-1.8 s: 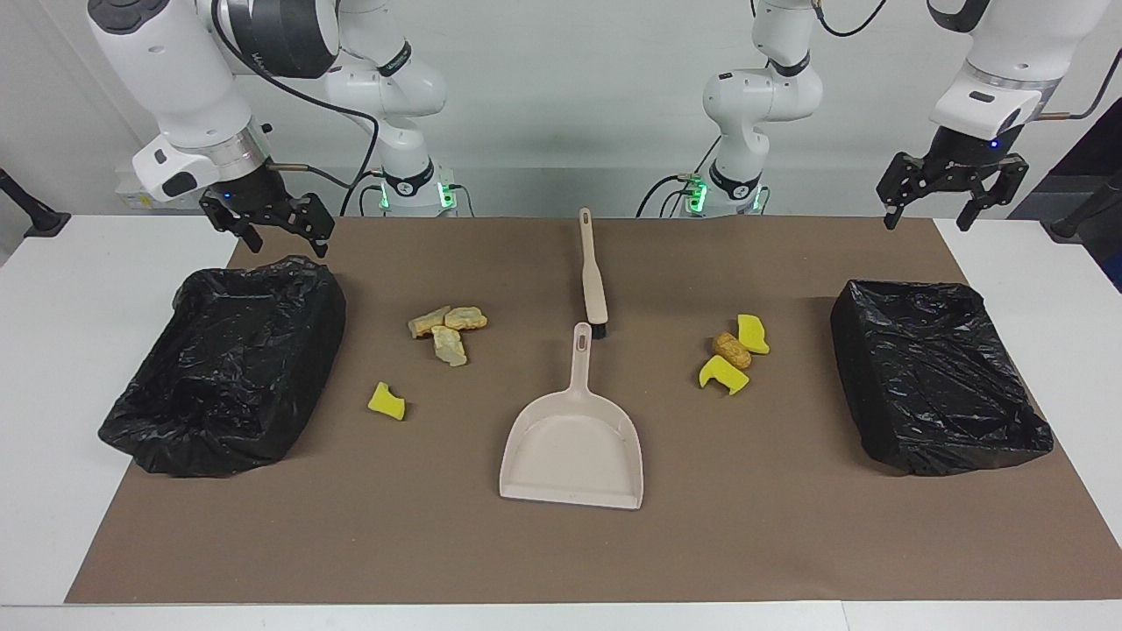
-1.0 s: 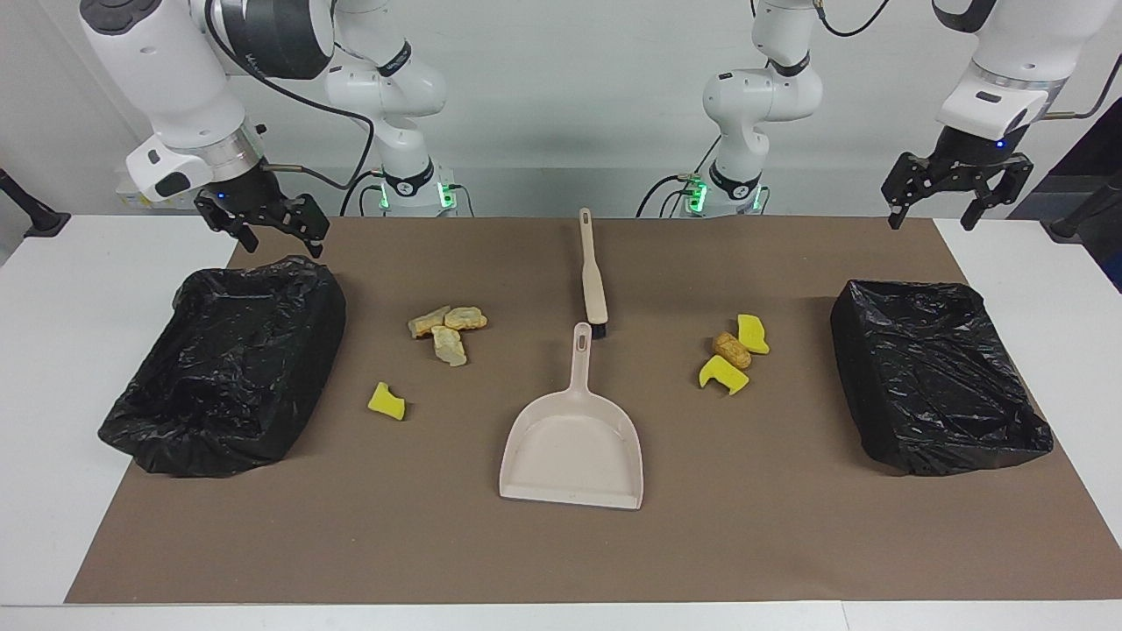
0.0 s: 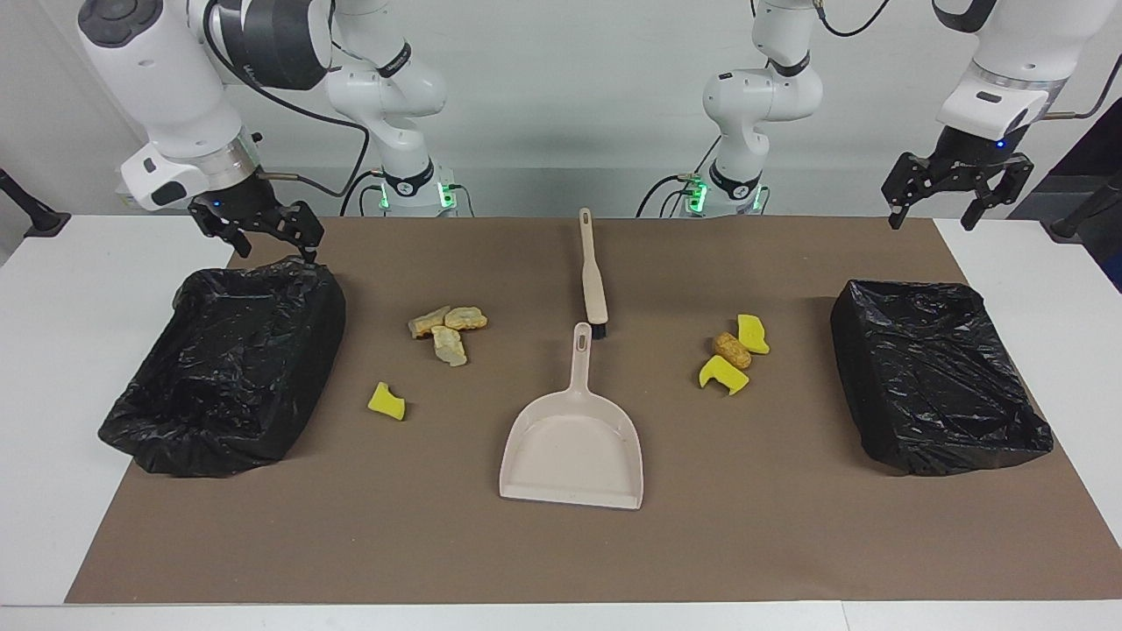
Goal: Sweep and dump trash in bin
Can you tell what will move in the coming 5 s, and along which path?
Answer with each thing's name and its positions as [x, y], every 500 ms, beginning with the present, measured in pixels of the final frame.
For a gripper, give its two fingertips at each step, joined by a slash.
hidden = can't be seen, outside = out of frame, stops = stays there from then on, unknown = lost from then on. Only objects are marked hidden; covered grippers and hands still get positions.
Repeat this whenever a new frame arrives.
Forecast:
beige dustpan: [572, 438] [572, 438] [572, 438] [572, 438] [572, 438] [572, 438] [573, 437] [572, 436] [563, 438] [536, 447] [501, 454]
robot's left gripper: [898, 225]/[966, 225] [898, 225]/[966, 225] [898, 225]/[966, 225] [898, 225]/[966, 225] [898, 225]/[966, 225] [898, 225]/[966, 225] [898, 225]/[966, 225] [872, 222]/[937, 225] [824, 230]/[883, 237] [776, 228]/[831, 237] [699, 229]/[750, 236]
robot's right gripper: [250, 255]/[310, 261] [278, 289]/[339, 293] [329, 322]/[388, 326] [427, 351]/[483, 359] [506, 361]/[558, 370] [556, 369]/[605, 376] [561, 369]/[589, 374] [562, 368]/[587, 372] [564, 368]/[581, 371] [524, 375]/[542, 374] [457, 388]/[475, 380]

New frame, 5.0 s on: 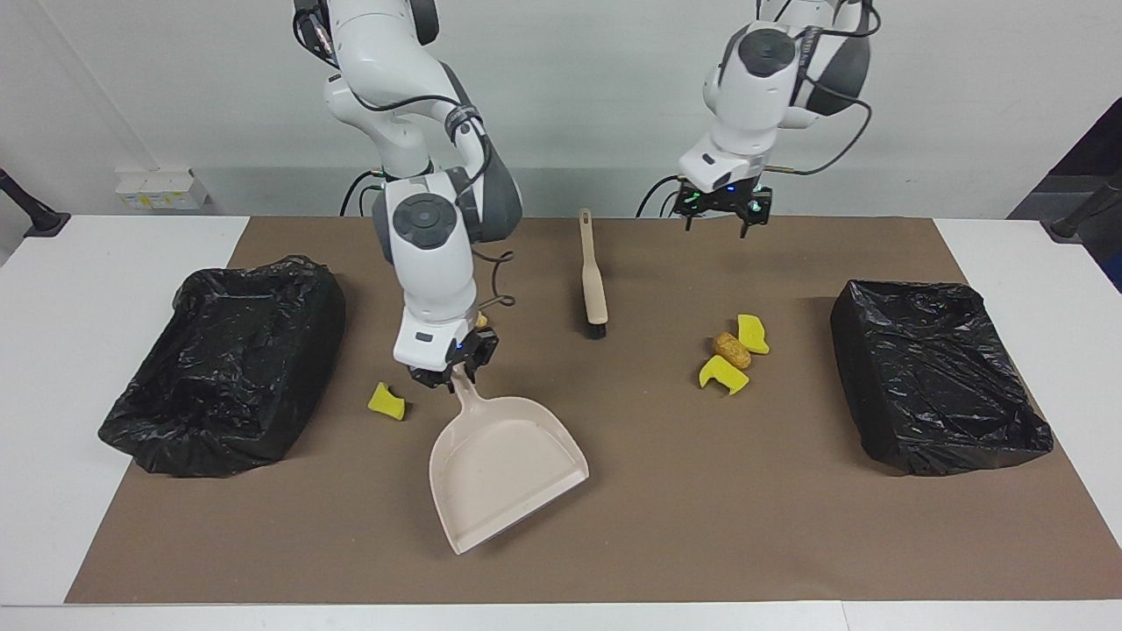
beige dustpan: [500, 454] [474, 449] [479, 412] [503, 394] [511, 388] [515, 386] [531, 378] [539, 365] stops
beige hand brush: [593, 277] [593, 277] [593, 277] [593, 277] [593, 277] [593, 280] [631, 286] [706, 299] [781, 324] [775, 345] [699, 345]
small yellow sponge piece: [752, 333] [752, 333] [752, 333] [752, 333] [752, 333] [752, 333] [752, 333] [752, 333] [752, 333] [745, 332] [682, 323]
arched yellow sponge piece: [722, 373] [722, 373] [722, 373] [722, 373] [722, 373] [722, 373] [722, 373] [722, 373] [722, 373] [718, 375] [673, 385]
brown bread piece: [731, 349] [731, 349] [731, 349] [731, 349] [731, 349] [731, 349] [731, 349] [731, 349] [731, 349] [725, 349] [668, 349]
robot's left gripper: [693, 229]/[744, 235] [634, 232]/[681, 234] [584, 249]/[626, 249] [573, 243]/[614, 244] [576, 244]/[600, 245] [581, 244]/[592, 244] [615, 248]/[627, 247] [688, 253]/[701, 251] [765, 280]/[778, 278] [750, 305]/[762, 302] [671, 301]/[683, 300]
robot's right gripper: [453, 389]/[471, 381] [404, 401]/[419, 388] [404, 382]/[412, 367] [427, 379]/[432, 363] [436, 377]/[441, 361] [437, 377]/[442, 361] [463, 376]/[466, 361] [473, 360]/[474, 346] stops

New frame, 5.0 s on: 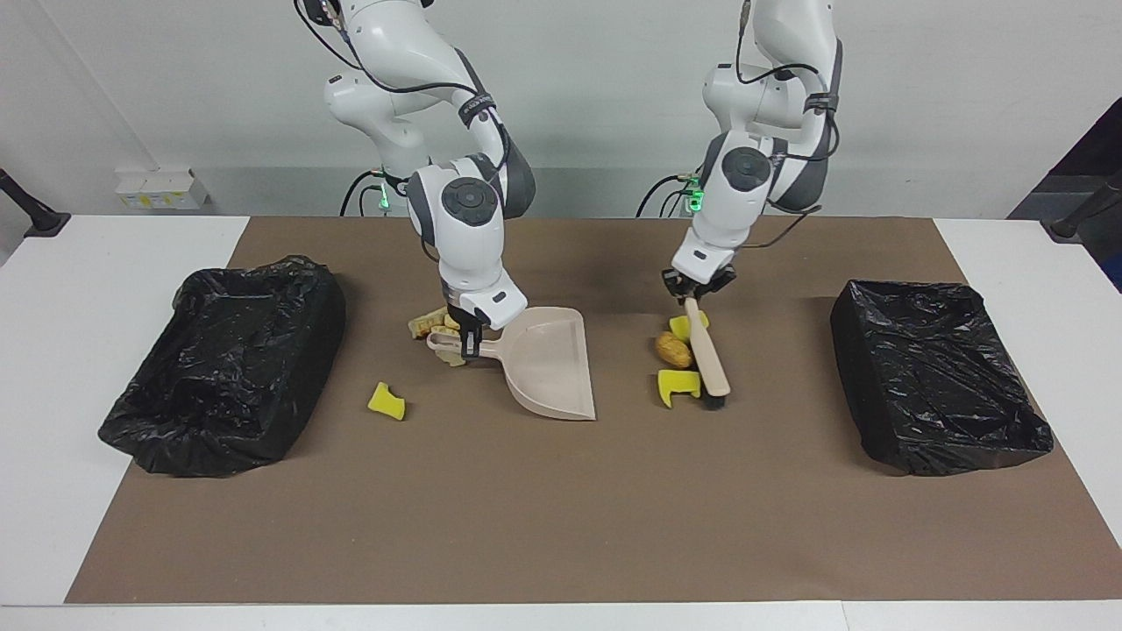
beige hand brush: [705, 347] [637, 328] [609, 324] [655, 299] [633, 292] [591, 289] [624, 318] [663, 369] [638, 361] [608, 342] [598, 326]
small yellow sponge piece: [687, 324] [633, 314] [603, 315] [598, 317] [589, 319] [571, 321] stops
arched yellow sponge piece: [678, 386] [612, 380] [598, 394] [598, 398] [598, 398] [598, 398] [598, 398] [598, 398] [585, 394] [569, 389] [557, 382]
brown bread piece: [673, 351] [612, 339] [578, 338] [565, 340] [562, 340] [558, 341] stops
robot's left gripper: [678, 303]/[690, 301] [620, 285]/[632, 285] [591, 280]/[603, 282] [641, 254]/[653, 253] [609, 242]/[620, 240] [572, 251]/[584, 251] [608, 273]/[620, 274] [659, 322]/[672, 323] [640, 320]/[654, 321] [606, 293]/[618, 295] [584, 280]/[596, 280]

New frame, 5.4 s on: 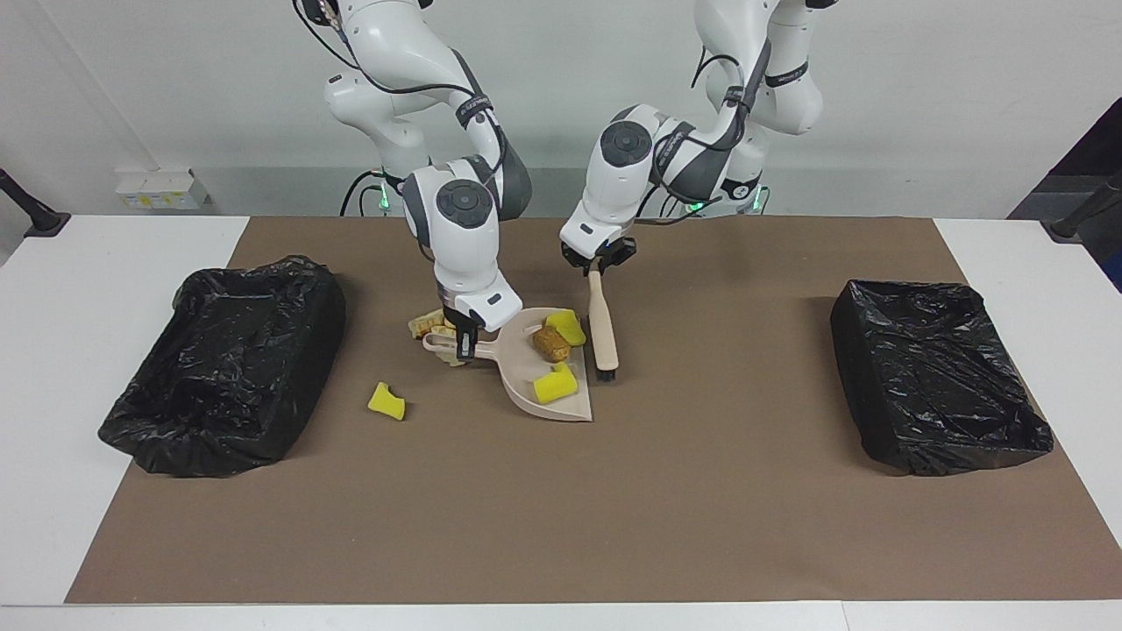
beige dustpan: [535, 361] [535, 361] [525, 358] [486, 359] [390, 359] [313, 342] [238, 319] [175, 301] [142, 300] [152, 309] [134, 294]
beige hand brush: [600, 319] [612, 276] [597, 258] stops
small yellow sponge piece: [564, 326] [564, 326] [558, 323] [526, 323] [442, 321] [368, 305] [296, 284] [240, 269] [222, 278] [254, 305] [240, 303]
arched yellow sponge piece: [556, 382] [556, 382] [549, 380] [509, 384] [411, 385] [326, 368] [248, 345] [183, 325] [154, 326] [174, 341] [171, 336]
brown bread piece: [550, 344] [550, 344] [544, 340] [509, 340] [421, 338] [344, 321] [270, 300] [212, 282] [187, 285] [221, 305] [277, 312]
robot's left gripper: [586, 274]/[598, 273] [597, 233]/[610, 232] [581, 225]/[592, 224] [577, 229]/[597, 227] [583, 240]/[622, 232] [649, 268]/[690, 255] [713, 277]/[756, 266] [783, 270]/[830, 264] [842, 248]/[892, 246] [877, 213]/[935, 212] [888, 210]/[949, 210]
robot's right gripper: [468, 361]/[469, 346] [467, 361]/[468, 346] [458, 359]/[458, 345] [413, 356]/[416, 341] [309, 359]/[314, 343] [224, 337]/[232, 321] [142, 312]/[151, 296] [75, 282]/[87, 267] [36, 272]/[49, 257] [51, 286]/[60, 269] [26, 274]/[32, 255]

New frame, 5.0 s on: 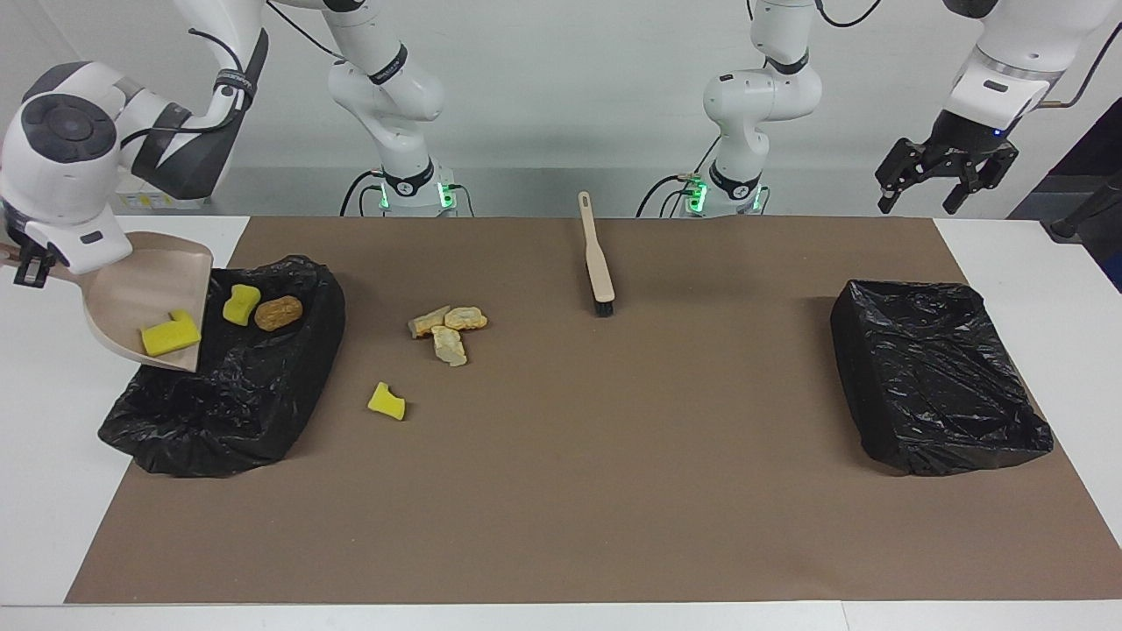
beige dustpan: [138, 296] [89, 276] [96, 273] [174, 294] [257, 318] [346, 345] [440, 374] [520, 403] [566, 430] [577, 442] [577, 442]
arched yellow sponge piece: [170, 333] [177, 364] stops
robot's right gripper: [30, 276]/[36, 257] outside outside [71, 262]/[79, 244] [162, 284]/[174, 269] [266, 297]/[282, 285] [382, 312]/[399, 303] [494, 336]/[512, 331] [556, 369]/[573, 367] [558, 361]/[601, 358] [541, 296]/[590, 293]

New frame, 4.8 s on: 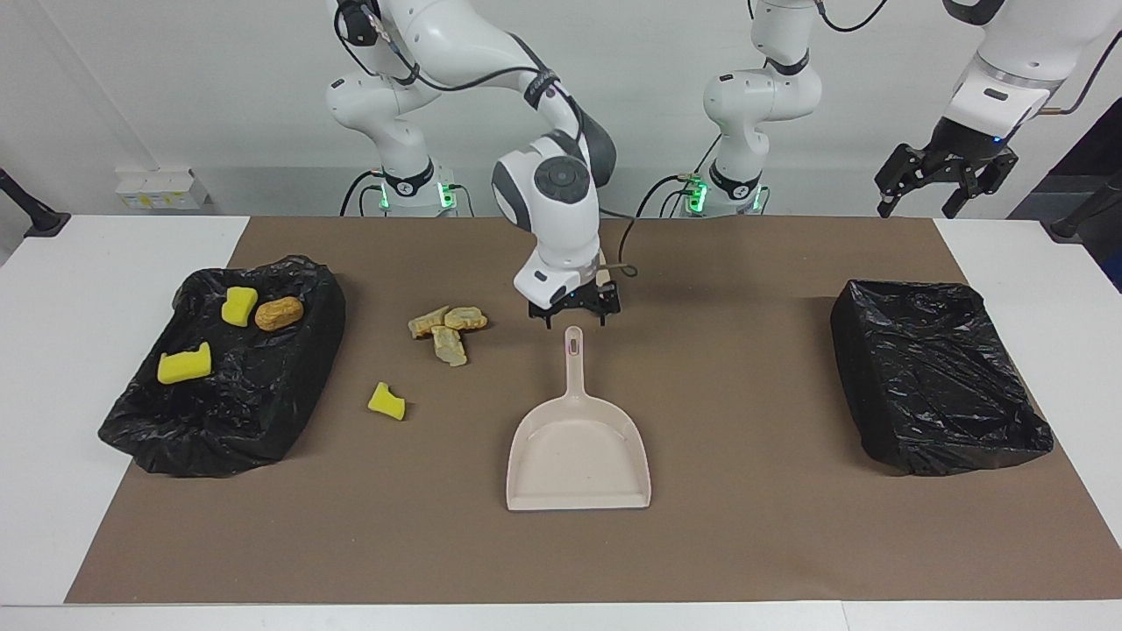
beige hand brush: [596, 258] [596, 258] [596, 258] [596, 258] [596, 258] [596, 258] [582, 254] [531, 259] [472, 287] [409, 335] [354, 366]
robot's left gripper: [887, 213]/[948, 213] [887, 213]/[948, 213] [887, 213]/[948, 213] [887, 213]/[948, 213] [887, 213]/[947, 213] [890, 225]/[952, 225] [875, 240]/[937, 242] [865, 257]/[928, 258] [844, 273]/[905, 274] [831, 283]/[892, 283] [798, 304]/[857, 304]
robot's right gripper: [550, 323]/[599, 320] [533, 250]/[581, 247] [541, 217]/[586, 215] [556, 213]/[599, 209] [573, 233]/[608, 230] [578, 230]/[605, 228] [582, 218]/[593, 218] [527, 210]/[539, 211] [479, 239]/[493, 241] [414, 283]/[428, 284] [353, 316]/[368, 316]

